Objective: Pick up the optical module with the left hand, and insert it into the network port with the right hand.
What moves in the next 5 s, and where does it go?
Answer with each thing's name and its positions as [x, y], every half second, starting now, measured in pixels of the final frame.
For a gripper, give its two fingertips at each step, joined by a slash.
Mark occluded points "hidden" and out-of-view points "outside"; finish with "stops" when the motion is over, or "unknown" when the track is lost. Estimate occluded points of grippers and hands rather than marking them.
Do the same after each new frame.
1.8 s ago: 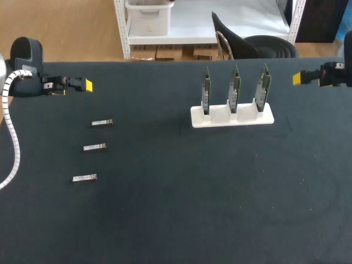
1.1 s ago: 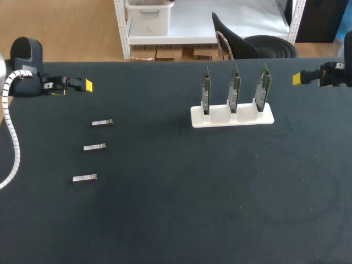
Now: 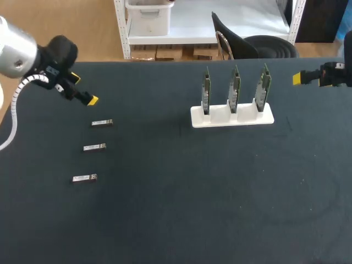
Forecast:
silver optical module: [102, 123] [102, 123] [102, 123] [102, 123] [102, 123] [102, 122] [102, 105] [106, 63] [129, 40] [165, 41] [189, 47]
robot's left gripper: [78, 82]/[94, 100] [88, 100]/[91, 124] [94, 111]/[91, 135] [93, 113]/[94, 136] [93, 115]/[95, 136] [95, 120]/[96, 129] [98, 118]/[99, 121] [99, 65]/[101, 67] [122, 44]/[125, 45] [165, 51]/[167, 53] [190, 51]/[191, 53]

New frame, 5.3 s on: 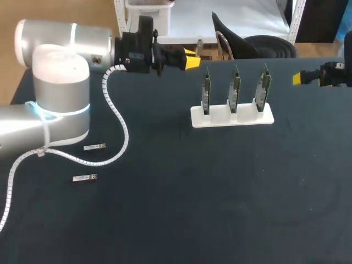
silver optical module: [199, 51] [202, 52] [205, 54] [208, 56] [209, 58] [209, 59] stops
robot's left gripper: [198, 58]/[199, 61] [207, 57]/[208, 59] [209, 57]/[209, 59] [208, 62]/[209, 65] [209, 67]/[210, 70] stops
robot's right gripper: [296, 82]/[319, 83] [296, 82]/[319, 83] [296, 82]/[319, 83] [296, 82]/[319, 83] [296, 82]/[319, 83] [296, 82]/[319, 83] [296, 82]/[319, 83] [296, 68]/[319, 60] [277, 63]/[293, 43] [252, 67]/[258, 41] [234, 66]/[230, 42]

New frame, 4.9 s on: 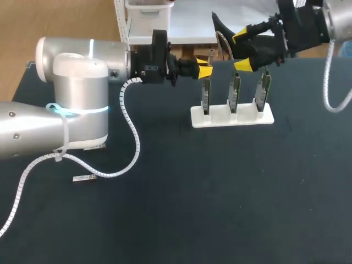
robot's left gripper: [210, 67]/[211, 69] [210, 67]/[211, 69] [210, 67]/[211, 69] [210, 67]/[211, 69] [210, 67]/[211, 69] [210, 67]/[211, 69] [210, 67]/[211, 69] [210, 67]/[211, 69] [209, 66]/[211, 70] [201, 63]/[207, 80] [192, 66]/[197, 84]
robot's right gripper: [236, 65]/[235, 40] [230, 67]/[218, 47] [223, 61]/[211, 43] [220, 62]/[210, 44] [216, 63]/[209, 44] [213, 64]/[208, 44] [212, 63]/[206, 43] [211, 60]/[208, 49] [210, 57]/[210, 54] stops

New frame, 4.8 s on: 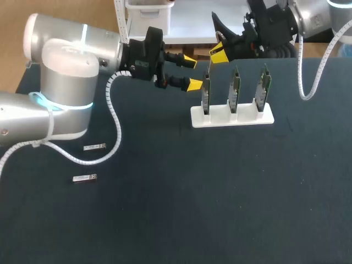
silver optical module: [211, 62] [213, 62] [214, 63] [213, 64] [211, 64] [209, 65] stops
robot's left gripper: [195, 65]/[200, 84] [193, 70]/[198, 87] [196, 72]/[199, 90] stops
robot's right gripper: [212, 58]/[211, 55] [214, 58]/[214, 56] [216, 60]/[215, 57] [216, 59]/[215, 56] [214, 59]/[213, 56] [209, 59]/[208, 56] [207, 63]/[207, 59] stops

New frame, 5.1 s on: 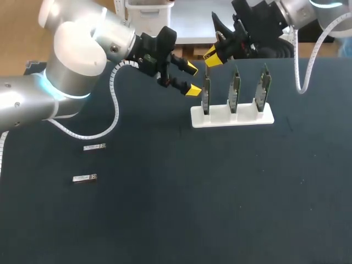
silver optical module: [207, 67] [206, 68] [207, 67] [206, 67] [207, 68] [207, 72] [206, 78] [206, 81] stops
robot's right gripper: [207, 62]/[206, 59] [206, 63]/[205, 60] [206, 62]/[205, 59] [206, 63]/[205, 60] [207, 63]/[206, 60] [206, 66]/[206, 63] [209, 66]/[205, 52] [207, 65]/[206, 61] [206, 67]/[206, 67] [205, 70]/[205, 70] [205, 71]/[205, 71]

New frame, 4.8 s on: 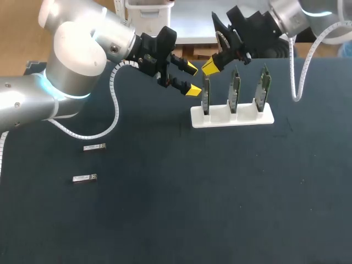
robot's left gripper: [196, 73]/[199, 91] [196, 73]/[199, 91] [196, 73]/[199, 91] [196, 73]/[199, 91] [196, 73]/[199, 91] [196, 73]/[199, 91] [196, 73]/[199, 91] [194, 73]/[197, 91] [159, 83]/[162, 104] [100, 120]/[104, 145] [87, 137]/[90, 165]
robot's right gripper: [205, 71]/[205, 71] [203, 65]/[203, 65] [228, 55]/[228, 55] [250, 64]/[250, 64] [251, 68]/[251, 68] [249, 70]/[249, 69] [250, 73]/[246, 66] [253, 79]/[243, 61] stops

